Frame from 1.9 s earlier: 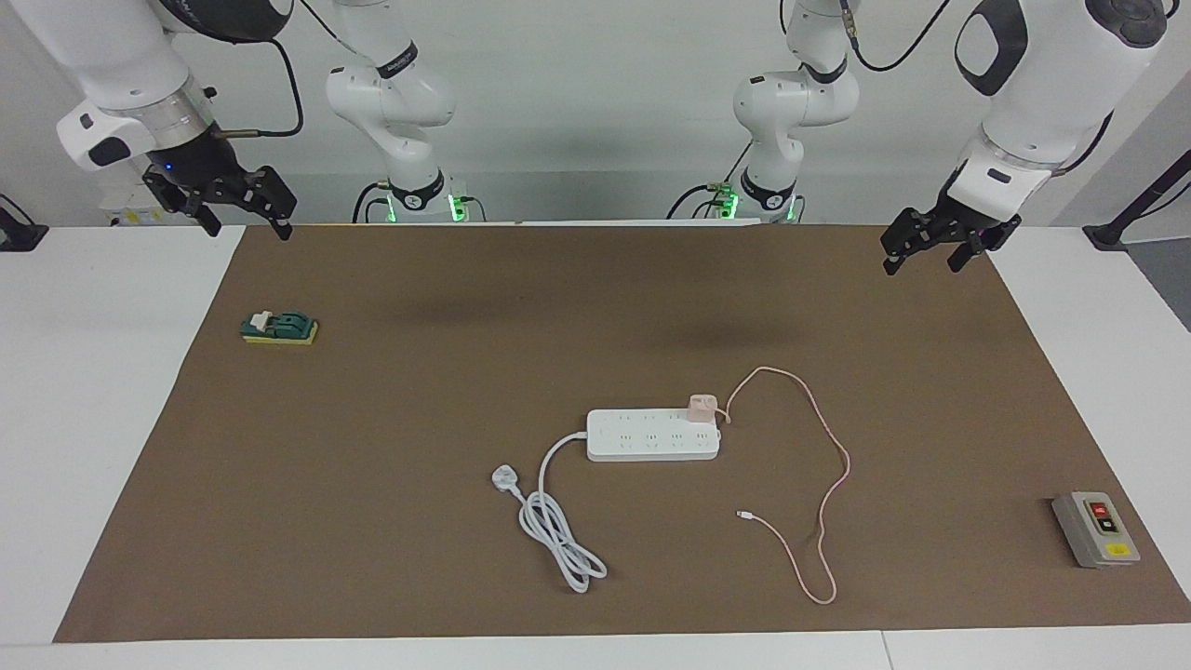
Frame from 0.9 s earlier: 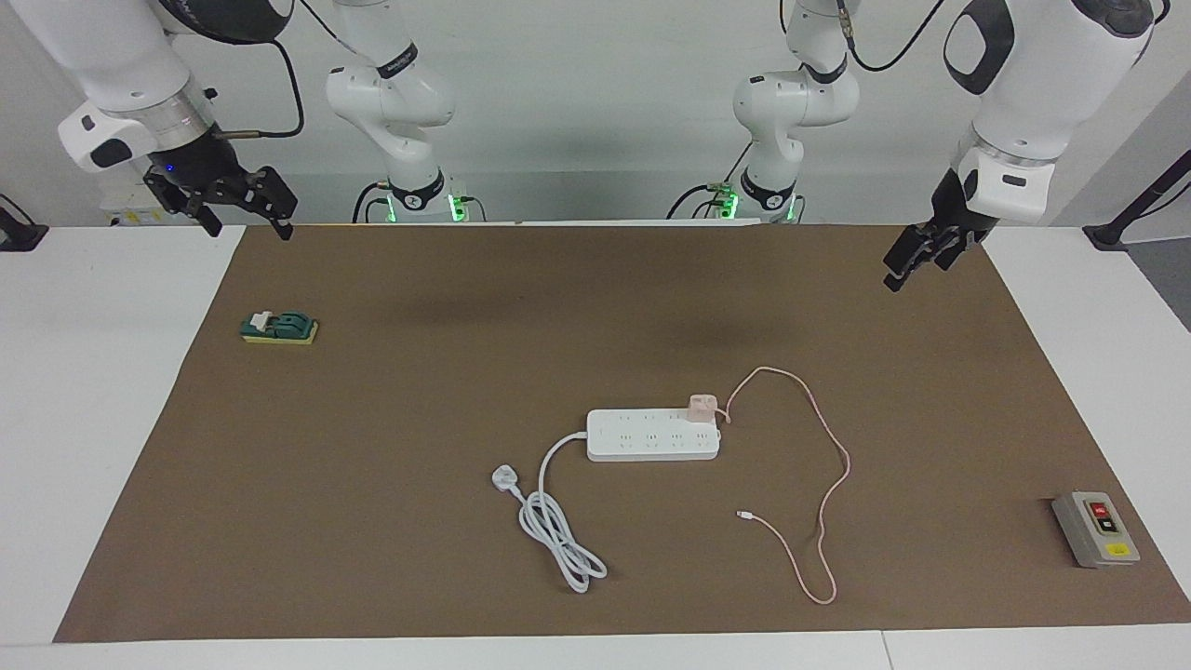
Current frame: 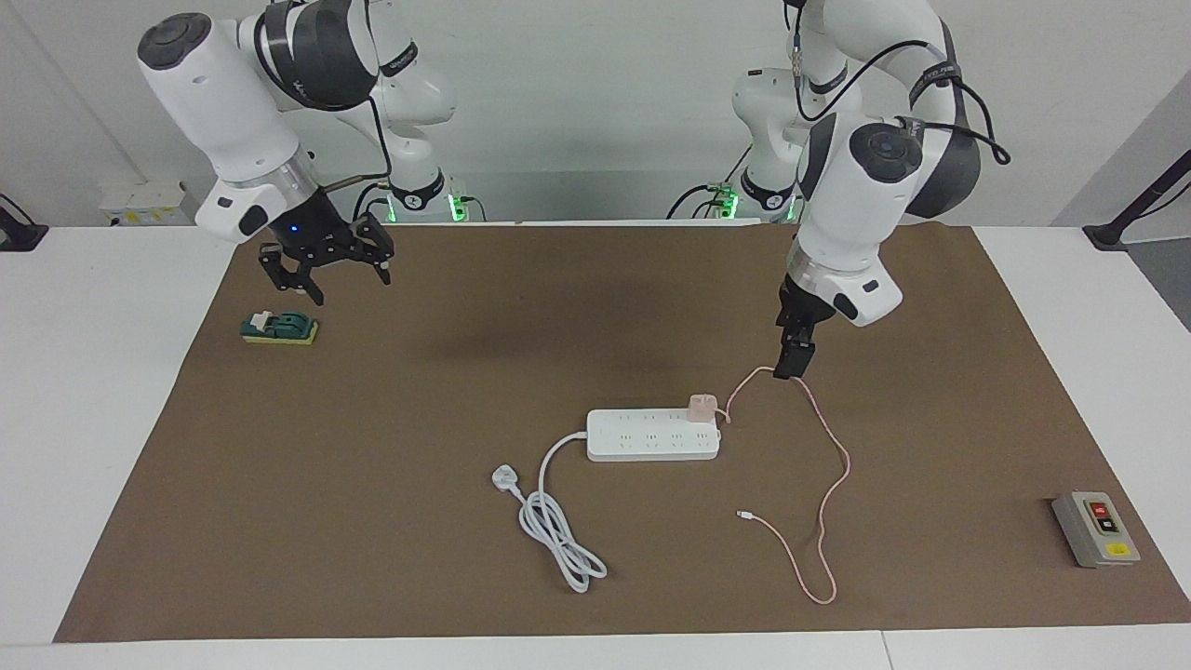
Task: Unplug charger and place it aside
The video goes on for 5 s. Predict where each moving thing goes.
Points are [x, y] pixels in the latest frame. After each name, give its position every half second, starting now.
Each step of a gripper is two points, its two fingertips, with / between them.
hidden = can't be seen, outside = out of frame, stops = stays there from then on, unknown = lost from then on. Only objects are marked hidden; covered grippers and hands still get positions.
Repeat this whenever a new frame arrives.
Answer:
robot's left gripper: [784, 375]/[784, 327] [748, 402]/[738, 354] [722, 422]/[711, 374] [718, 429]/[707, 382] [705, 429]/[696, 383] [703, 422]/[697, 393] [702, 420]/[699, 404] stops
robot's right gripper: [324, 300]/[385, 282] [400, 352]/[450, 316] [480, 389]/[515, 344] [539, 418]/[566, 374] [577, 427]/[598, 383] [585, 437]/[602, 394] [589, 437]/[601, 395] [592, 435]/[603, 392] [603, 447]/[612, 402] [617, 437]/[621, 391] [609, 444]/[611, 398]

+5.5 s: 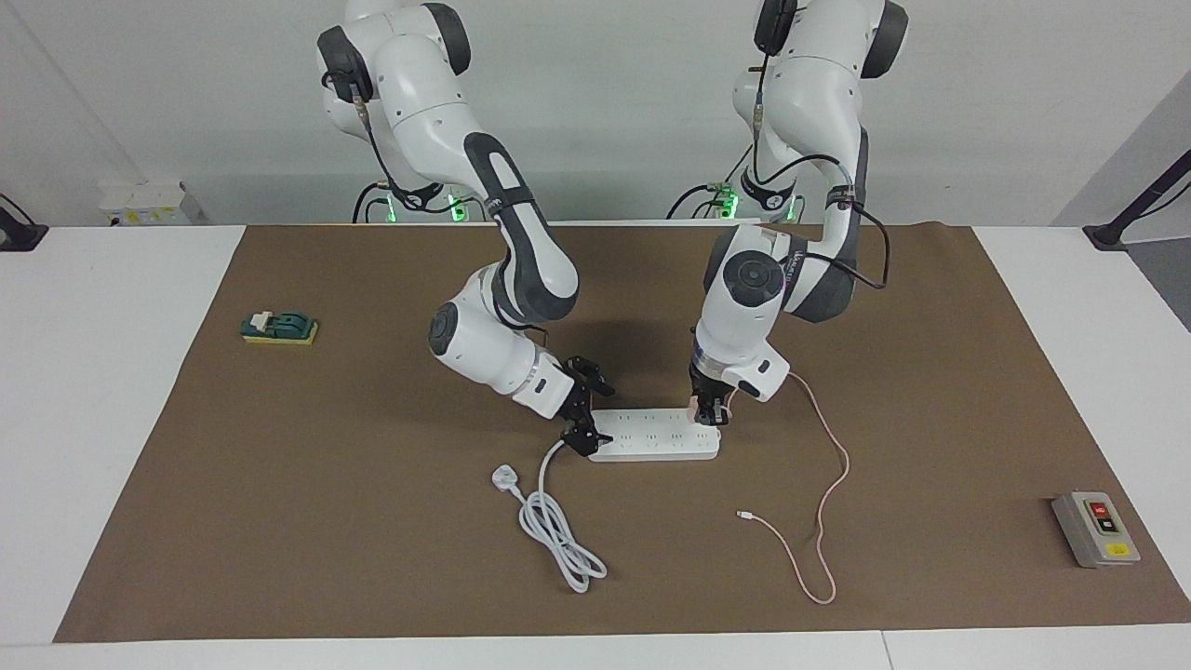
pink charger with cable: [702, 408] [702, 408] [702, 408] [702, 408] [702, 408] [702, 408] [702, 408] [707, 397] [719, 370] [727, 363] [767, 362]
robot's left gripper: [703, 420]/[699, 404] [703, 420]/[699, 404] [703, 420]/[699, 404] [703, 420]/[699, 404] [703, 420]/[699, 404] [703, 420]/[699, 404] [703, 420]/[699, 404] [704, 419]/[700, 402] [720, 374]/[716, 357] [719, 373]/[720, 356] [757, 368]/[768, 356]

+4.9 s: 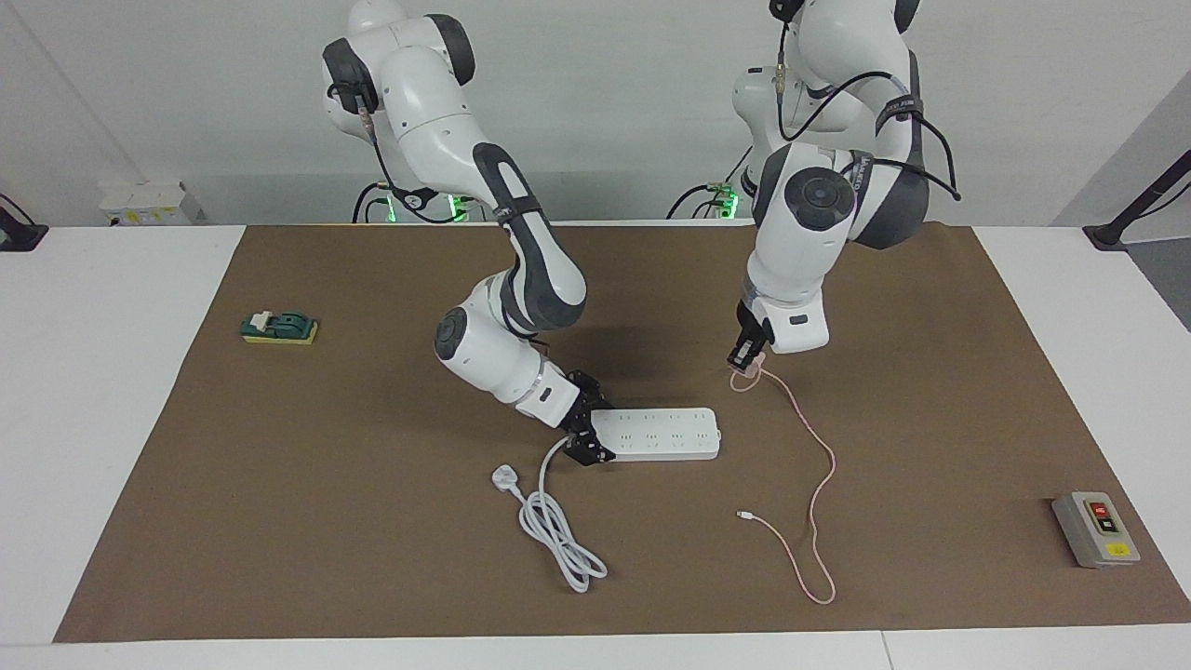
pink charger with cable: [750, 363] [816, 360] [861, 353] [858, 346] [843, 334] [847, 333] stops
robot's left gripper: [742, 369]/[751, 354] [806, 362]/[822, 354] [859, 349]/[876, 347] [849, 342]/[863, 343] [836, 331]/[850, 333] [833, 328]/[856, 331] [876, 319]/[915, 320] [925, 300]/[966, 300] [965, 275]/[1010, 268] [971, 254]/[1024, 242] [930, 254]/[990, 248]
robot's right gripper: [612, 457]/[611, 415] [612, 457]/[611, 415] [612, 457]/[611, 415] [612, 458]/[613, 414] [633, 450]/[636, 404] [619, 431]/[625, 381] [557, 399]/[573, 345] [488, 357]/[521, 304] [387, 342]/[434, 295] [309, 331]/[367, 293] [263, 284]/[328, 265]

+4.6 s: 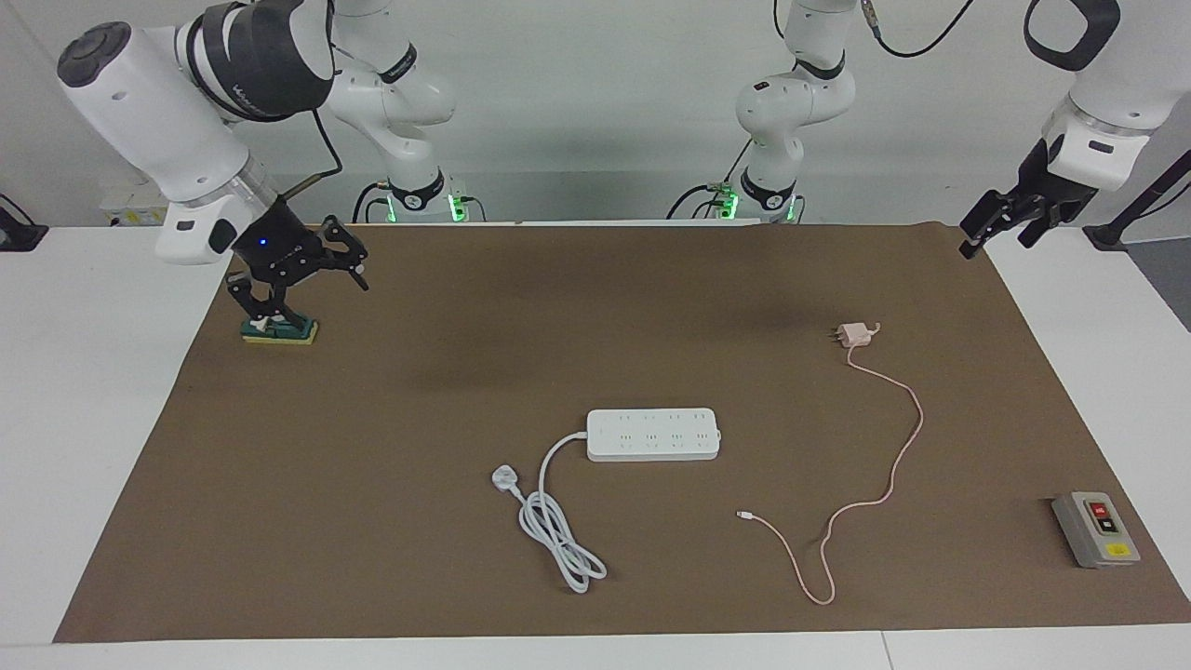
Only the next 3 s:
robot's left gripper: [970, 252]/[1024, 241] [923, 255]/[983, 249] [912, 255]/[972, 251] [894, 259]/[955, 256] stops
robot's right gripper: [302, 323]/[362, 287] [252, 275]/[318, 260] [230, 236]/[296, 233] [220, 202]/[287, 205] stops

